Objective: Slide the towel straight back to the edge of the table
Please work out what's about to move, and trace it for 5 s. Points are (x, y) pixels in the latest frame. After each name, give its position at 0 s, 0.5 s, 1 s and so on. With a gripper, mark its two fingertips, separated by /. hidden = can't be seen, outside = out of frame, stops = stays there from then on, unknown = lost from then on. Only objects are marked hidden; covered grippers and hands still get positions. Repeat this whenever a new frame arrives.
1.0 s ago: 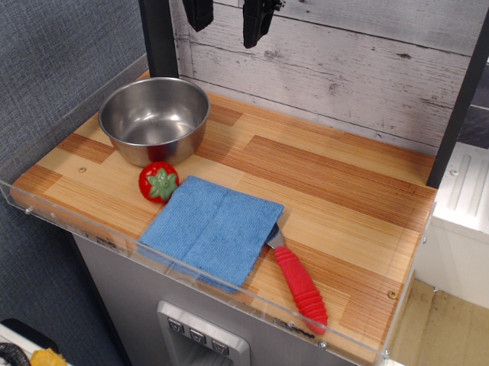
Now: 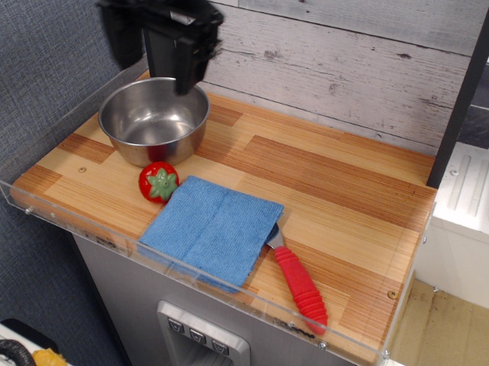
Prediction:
blue folded towel: (212, 230) (212, 230) (212, 230) (212, 230) (212, 230) (215, 226) (231, 201) (264, 166) (303, 140) (305, 148) (309, 156)
red-handled fork: (293, 274) (293, 274) (293, 274) (293, 274) (293, 274) (295, 273) (305, 269) (311, 268) stops
black robot gripper: (128, 66)/(183, 92) (125, 123)/(179, 152) (143, 171)/(193, 197) (166, 202)/(213, 229) (176, 225)/(220, 253) (180, 220)/(223, 247) (198, 194)/(239, 221) (233, 161)/(275, 184) (274, 133)/(314, 153) (275, 142)/(316, 163) (276, 121)/(320, 143)

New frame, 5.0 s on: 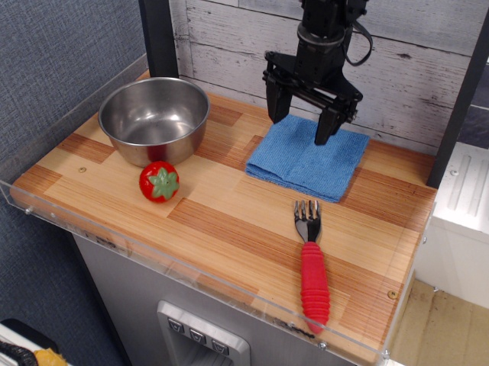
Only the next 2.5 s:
black robot gripper: (276, 121)/(320, 143) (272, 99)/(319, 121) (270, 63)/(319, 87) stops

